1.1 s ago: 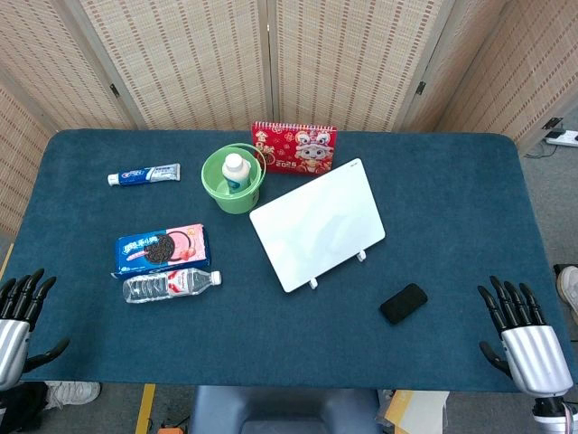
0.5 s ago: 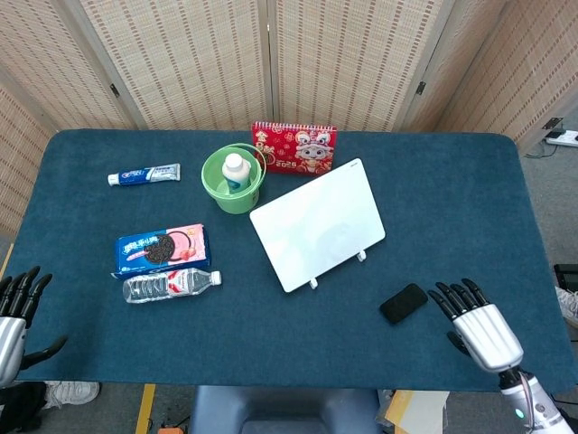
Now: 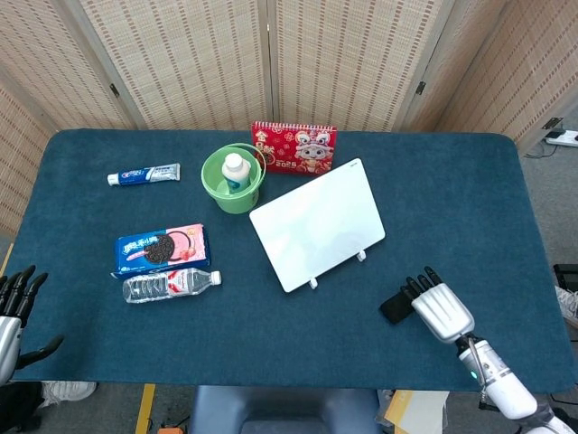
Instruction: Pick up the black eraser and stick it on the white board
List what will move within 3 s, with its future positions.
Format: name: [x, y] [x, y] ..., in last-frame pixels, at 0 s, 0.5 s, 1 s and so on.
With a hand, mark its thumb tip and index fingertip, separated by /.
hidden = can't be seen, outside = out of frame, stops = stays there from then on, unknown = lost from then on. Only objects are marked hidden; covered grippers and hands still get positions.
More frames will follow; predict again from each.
black eraser: [403, 304] [403, 304] [403, 303] [387, 273] [339, 238] [327, 221] [326, 219]
left robot hand: [62, 337]/[46, 274] [61, 338]/[43, 275] [59, 338]/[40, 275] [61, 338]/[44, 276] [61, 339]/[42, 276] [57, 339]/[36, 276] [52, 338]/[29, 274]
right robot hand: [415, 314]/[402, 288] [404, 311]/[393, 288] [403, 313]/[389, 287] [390, 284]/[380, 259] [344, 249]/[336, 224] [331, 236]/[321, 201] [338, 236]/[325, 194]

